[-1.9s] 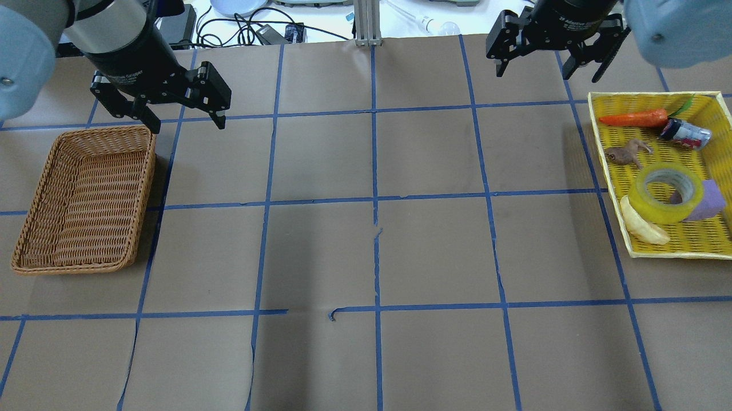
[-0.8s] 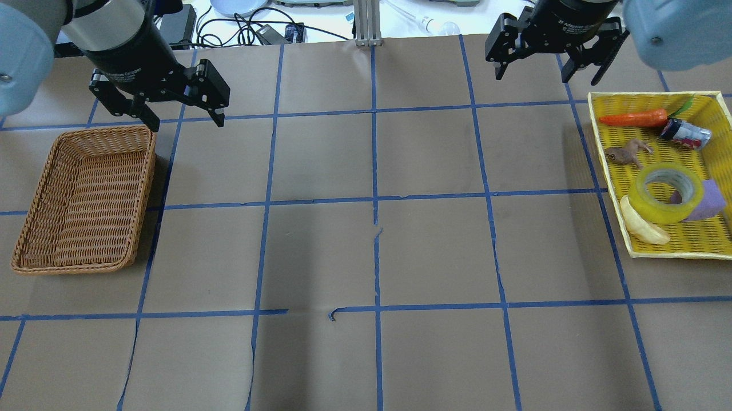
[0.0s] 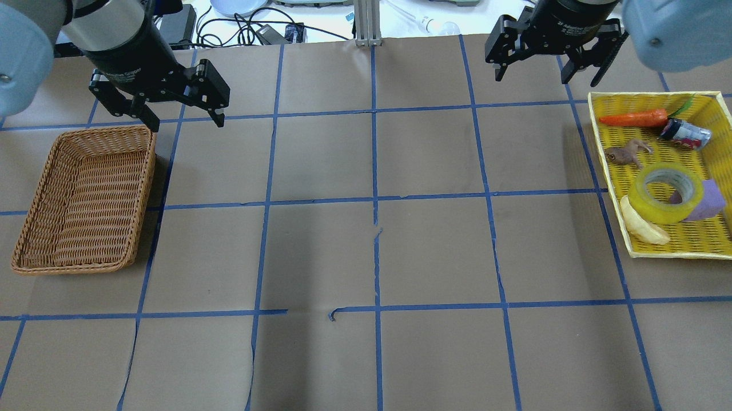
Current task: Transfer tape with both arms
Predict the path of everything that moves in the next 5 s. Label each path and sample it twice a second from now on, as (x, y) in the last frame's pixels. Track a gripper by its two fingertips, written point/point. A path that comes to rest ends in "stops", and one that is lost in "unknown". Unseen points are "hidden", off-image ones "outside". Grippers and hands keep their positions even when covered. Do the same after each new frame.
yellow tape roll: (667, 193) (667, 193) (667, 193) (667, 193) (667, 193) (667, 193) (667, 193) (663, 192) (648, 184) (600, 152) (523, 125)
robot's right gripper: (500, 75)/(561, 78) (500, 78)/(560, 80) (508, 91)/(568, 90) (535, 109)/(593, 107) (606, 120)/(653, 107) (652, 151)/(677, 127) (656, 170)/(673, 143) (664, 175)/(671, 153) (665, 172)/(668, 165) (666, 138)/(671, 131) (537, 110)/(545, 105)

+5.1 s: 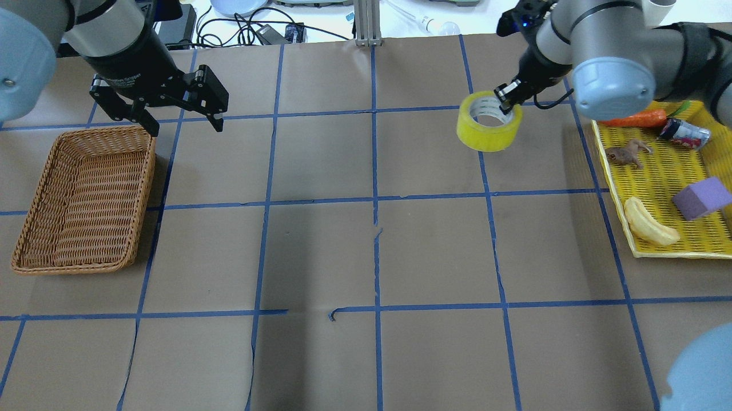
yellow tape roll: (488, 121) (400, 146) (377, 193) (375, 245) (382, 256) stops
robot's left gripper: (160, 132)/(219, 127) (160, 132)/(218, 127) (159, 131)/(218, 125) (160, 130)/(218, 125) (161, 129)/(219, 124) (162, 128)/(220, 123) (165, 122)/(222, 116) (174, 125)/(231, 119) (235, 161)/(288, 154) (289, 213)/(337, 209) (315, 232)/(360, 231)
robot's right gripper: (504, 109)/(513, 105) (413, 130)/(422, 128) (386, 192)/(395, 189) (393, 237)/(402, 234) (387, 234)/(406, 228) (390, 176)/(435, 167) (447, 97)/(503, 92) (476, 62)/(539, 57) stops

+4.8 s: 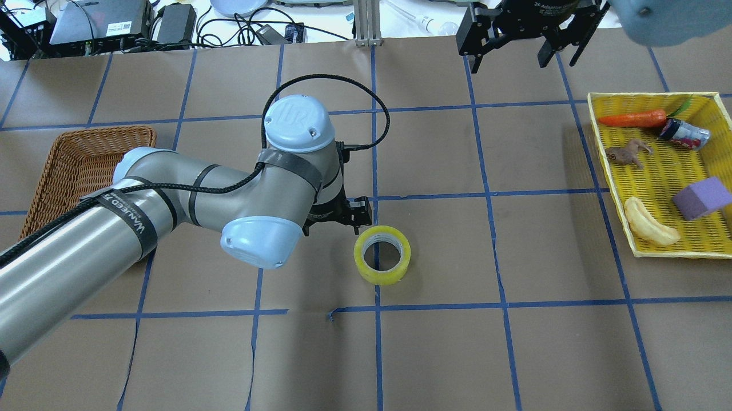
yellow tape roll: (382, 255) (382, 255) (382, 255) (380, 243) (316, 193) (185, 153) (124, 156) (98, 169) (96, 180) (99, 182) (101, 185)
robot's left gripper: (308, 230)/(354, 228) (331, 243)/(373, 242) (343, 253)/(378, 252) (352, 243)/(362, 243) (295, 190)/(305, 191) (161, 148)/(170, 150) (83, 143)/(92, 144) (74, 168)/(82, 169) (72, 177)/(82, 178) (51, 159)/(85, 163) (82, 115)/(124, 121)

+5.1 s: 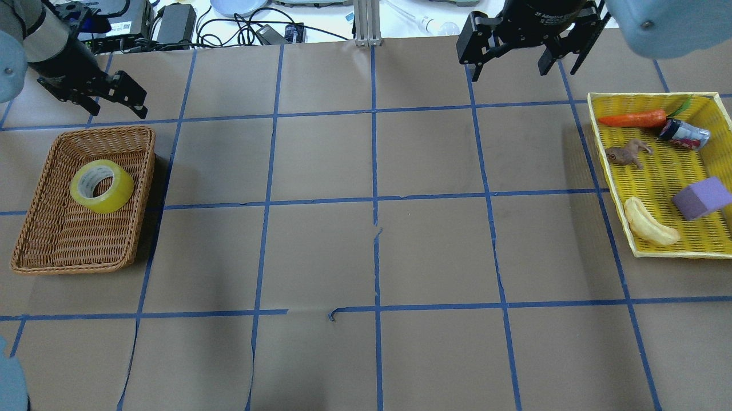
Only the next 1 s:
robot's left gripper: (99, 112)/(143, 114) (165, 114)/(219, 113) (162, 129)/(222, 130)

